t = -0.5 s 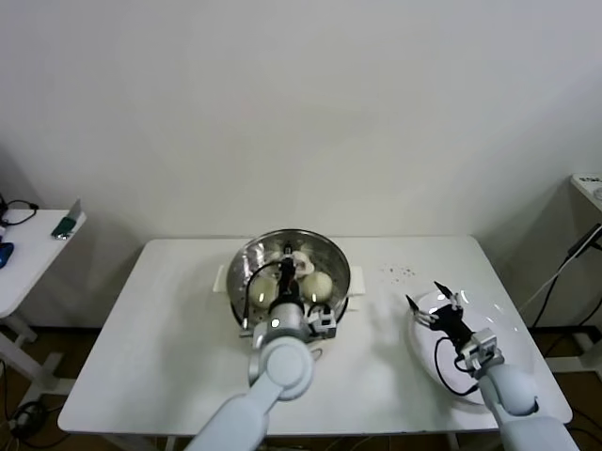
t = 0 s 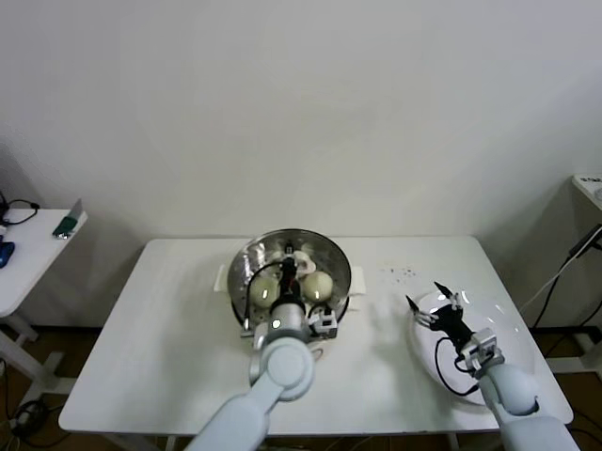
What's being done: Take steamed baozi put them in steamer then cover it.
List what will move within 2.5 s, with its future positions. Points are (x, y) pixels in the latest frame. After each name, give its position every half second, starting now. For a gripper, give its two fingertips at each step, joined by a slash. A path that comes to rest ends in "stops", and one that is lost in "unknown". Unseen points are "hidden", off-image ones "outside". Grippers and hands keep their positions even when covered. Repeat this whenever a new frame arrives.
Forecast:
robot's left gripper: (290, 241)/(290, 243) (290, 242)/(290, 245) (283, 235)/(285, 250) (270, 240)/(277, 269) (204, 236)/(228, 262) (137, 272)/(181, 283)
robot's right gripper: (435, 284)/(407, 297) (435, 285)/(406, 298) (437, 284)/(409, 297) (442, 284)/(413, 297) (447, 283)/(417, 295) (448, 284)/(417, 295)

